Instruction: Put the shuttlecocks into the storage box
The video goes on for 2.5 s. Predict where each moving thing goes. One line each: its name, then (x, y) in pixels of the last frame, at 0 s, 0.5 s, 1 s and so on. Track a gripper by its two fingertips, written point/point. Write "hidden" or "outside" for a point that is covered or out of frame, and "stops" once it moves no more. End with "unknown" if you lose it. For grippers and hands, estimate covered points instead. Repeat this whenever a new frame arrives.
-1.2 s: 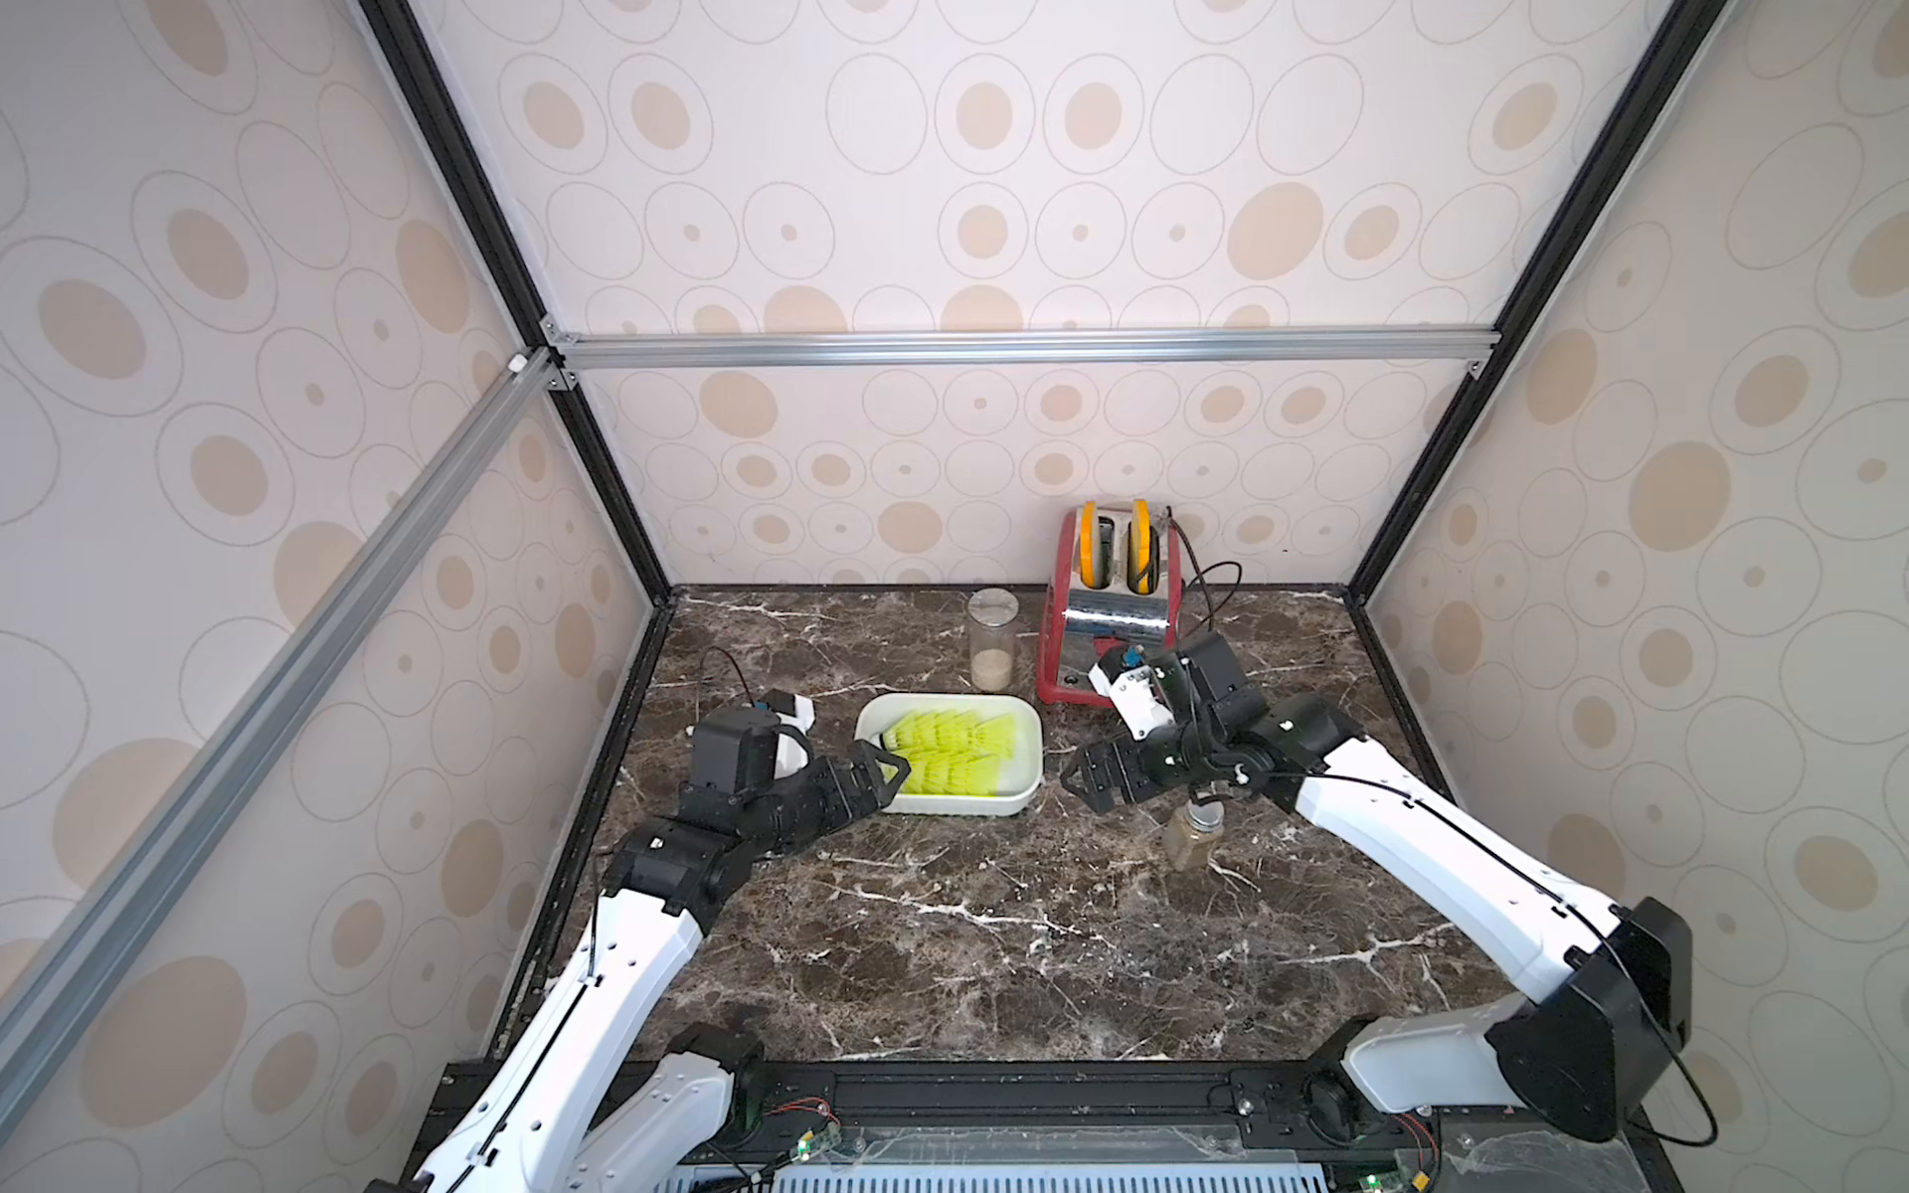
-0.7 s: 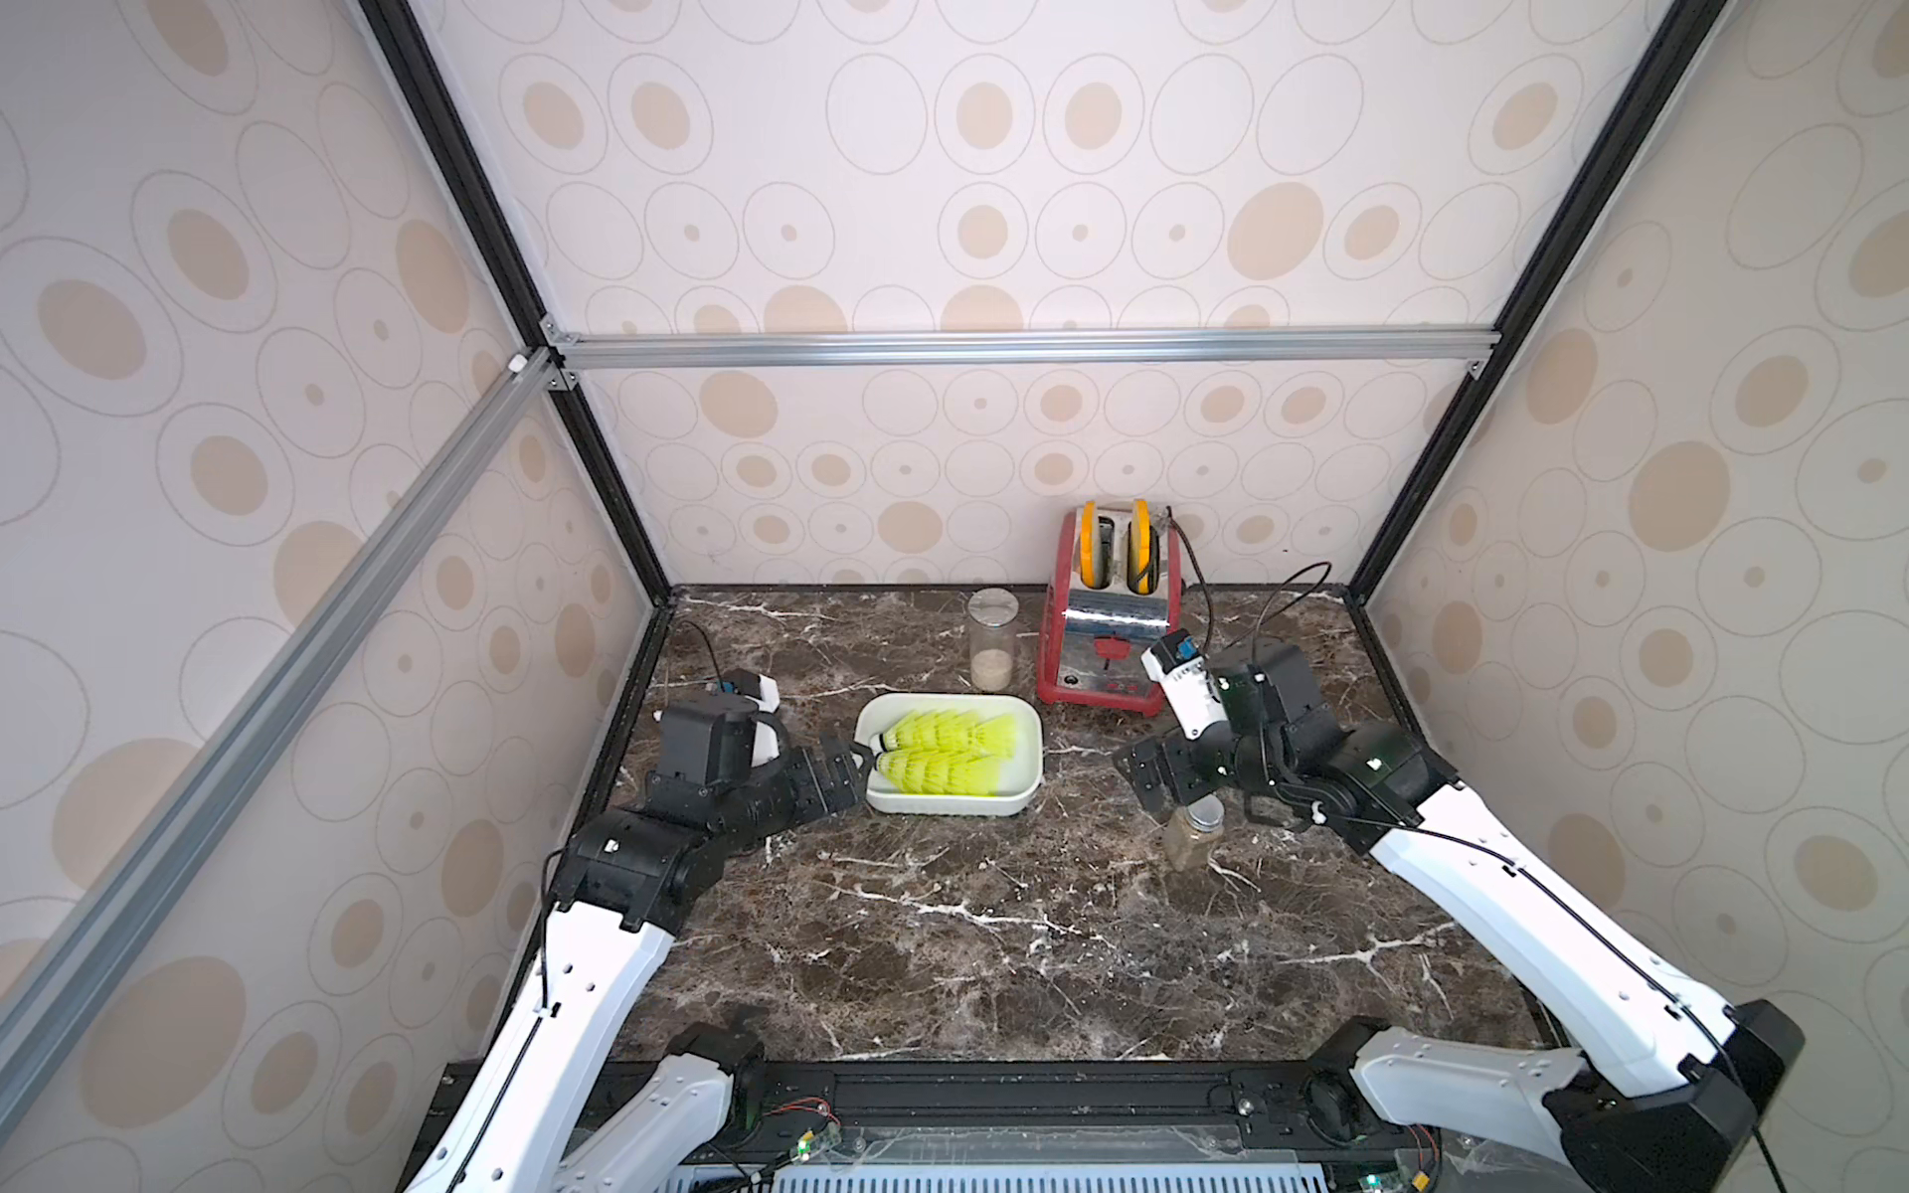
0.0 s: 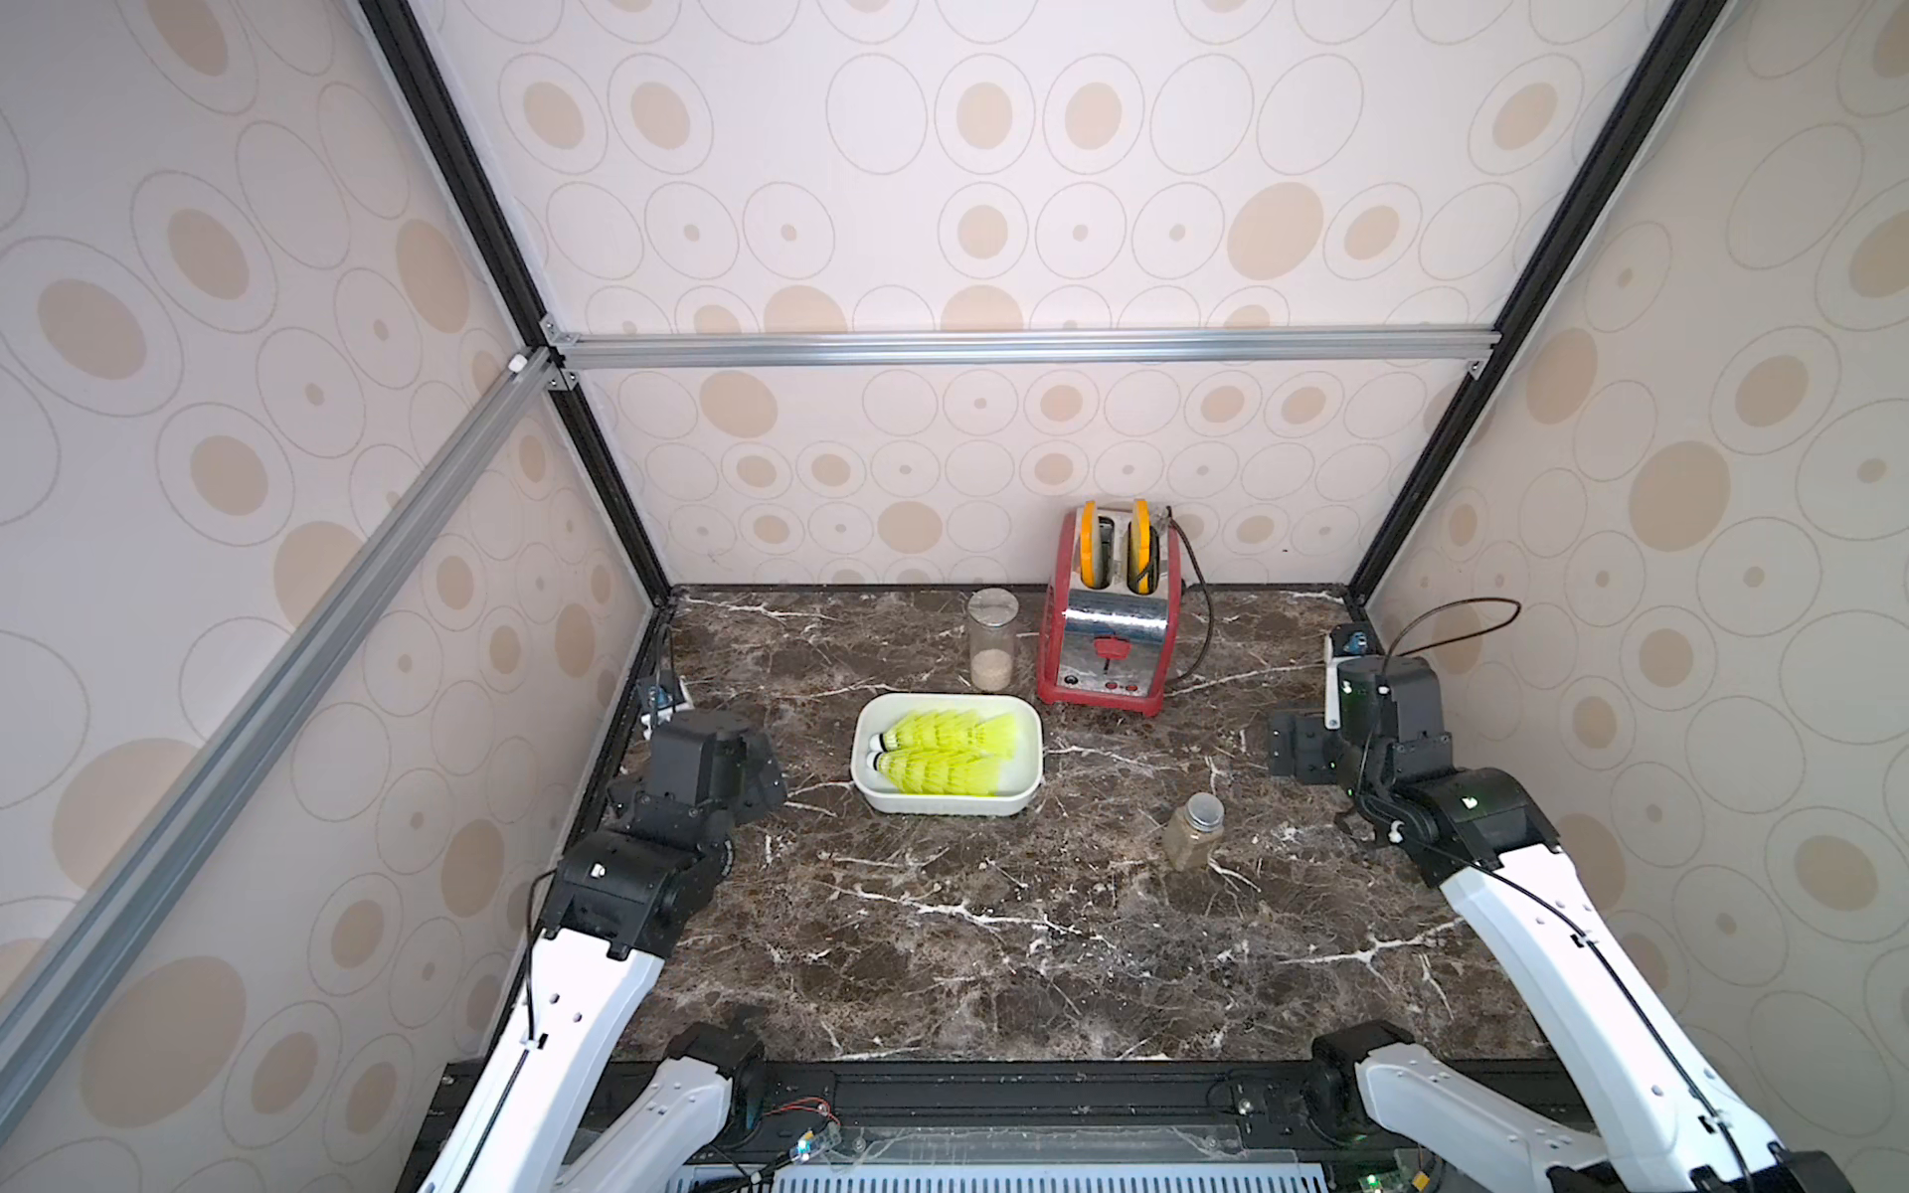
robot's left gripper: (654, 778)/(750, 748) (666, 809)/(755, 786) (685, 804)/(768, 792) (718, 757)/(796, 754) (706, 760)/(783, 753) (690, 749)/(766, 735)
robot's right gripper: (1279, 721)/(1377, 717) (1305, 781)/(1400, 784) (1279, 803)/(1364, 802) (1272, 774)/(1353, 771) (1255, 763)/(1333, 758) (1270, 745)/(1349, 747)

